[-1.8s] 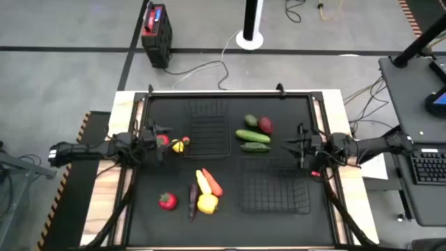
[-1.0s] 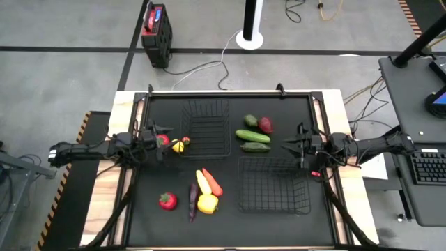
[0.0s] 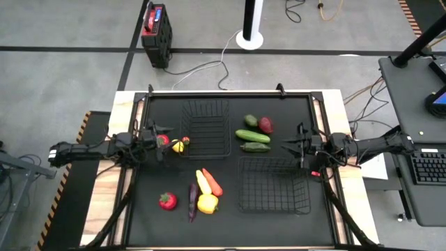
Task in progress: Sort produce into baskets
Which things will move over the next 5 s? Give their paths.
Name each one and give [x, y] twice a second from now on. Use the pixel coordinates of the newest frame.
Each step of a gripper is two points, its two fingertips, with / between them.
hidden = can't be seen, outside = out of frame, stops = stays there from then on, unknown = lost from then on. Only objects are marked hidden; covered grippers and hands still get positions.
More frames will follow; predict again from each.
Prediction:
left gripper: [174, 129]/[176, 143] [174, 129]/[176, 143] [174, 129]/[174, 143] [174, 130]/[173, 142] [172, 130]/[170, 143] [167, 131]/[166, 146] [161, 132]/[162, 148] [166, 135]/[165, 151] stops

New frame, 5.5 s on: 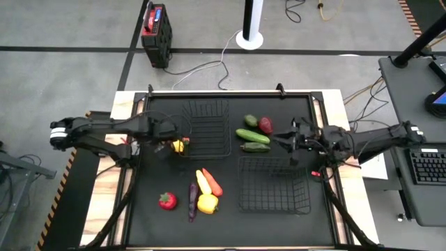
red apple: [162, 142] [162, 142] [162, 143] [163, 143] [163, 143] [163, 143] [166, 132] [180, 115] [199, 121] [208, 130] [205, 129]
left gripper: [166, 136]/[162, 151] [165, 136]/[160, 151] [165, 137]/[160, 151] [166, 137]/[162, 151] [166, 137]/[163, 150] [165, 136]/[161, 150] [168, 125]/[165, 139] [182, 109]/[177, 123] [202, 116]/[198, 128] [210, 124]/[206, 137] [207, 123]/[203, 136]
right gripper: [269, 135]/[269, 139] [265, 136]/[265, 141] [263, 136]/[263, 142] [263, 136]/[263, 142] [263, 136]/[263, 142] [263, 136]/[263, 142] [263, 136]/[263, 142] [263, 136]/[263, 142] [263, 140]/[263, 145] [264, 146]/[265, 151] [264, 146]/[265, 151]

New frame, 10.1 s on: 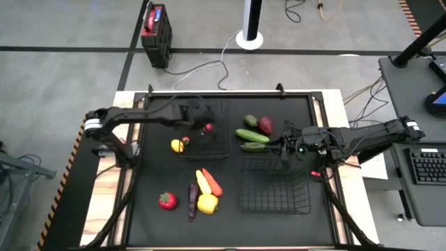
yellow bell pepper: [208, 204] [208, 204] [208, 204] [208, 204] [208, 204] [208, 204] [208, 204] [208, 204] [208, 204] [208, 204] [212, 196]
left gripper: [208, 116]/[203, 135] [210, 142]/[201, 162] [208, 167]/[194, 188] [201, 180]/[190, 202] [197, 185]/[187, 208] [201, 192]/[192, 213] [204, 193]/[197, 213] [207, 194]/[201, 213] [208, 195]/[203, 213] [209, 196]/[204, 212] [211, 188]/[207, 205]
right gripper: [263, 144]/[264, 148] [254, 147]/[255, 151] [245, 162]/[245, 166] [248, 174]/[249, 178] [246, 168]/[246, 174] [249, 162]/[250, 174] stops

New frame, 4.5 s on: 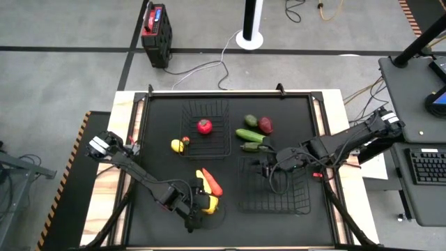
yellow bell pepper: [208, 204] [212, 196] [219, 197] [218, 192] [218, 188] [218, 185] [217, 182] [217, 181] [233, 173] [261, 180] [266, 183]
left gripper: [209, 196]/[204, 212] [211, 188]/[207, 205] [216, 186]/[213, 206] [214, 181]/[214, 203] [215, 177]/[215, 199] [215, 174]/[216, 196] [214, 171]/[216, 194] [213, 169]/[216, 195] [211, 164]/[217, 188] [207, 161]/[213, 184] [205, 159]/[211, 183]
right gripper: [249, 163]/[250, 174] [249, 163]/[250, 175] [254, 168]/[255, 182] [247, 172]/[250, 191] [237, 175]/[240, 199] [230, 173]/[233, 198] [225, 171]/[226, 195] [224, 172]/[224, 192] [239, 162]/[241, 183] [261, 171]/[266, 189] [266, 175]/[270, 192]

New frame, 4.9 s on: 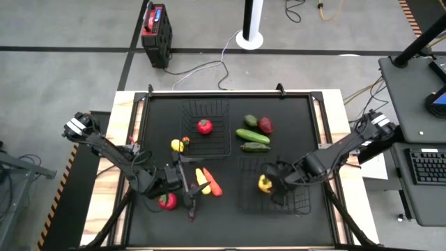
yellow bell pepper: [267, 183] [265, 183] [262, 182] [260, 181] [256, 180] stops
left gripper: [205, 159]/[211, 183] [205, 159]/[211, 183] [205, 159]/[211, 183] [205, 159]/[211, 183] [205, 159]/[211, 183] [205, 160]/[211, 183] [205, 160]/[211, 183] [205, 160]/[211, 183] [205, 160]/[211, 183] [206, 162]/[211, 185] [205, 178]/[201, 200]
right gripper: [266, 175]/[270, 192] [265, 173]/[268, 192] [264, 172]/[266, 192] [264, 170]/[265, 193] [266, 170]/[267, 193] [270, 170]/[271, 193] [281, 174]/[285, 194] [290, 173]/[296, 191] [294, 172]/[301, 190] [291, 171]/[295, 191] [279, 172]/[283, 194]

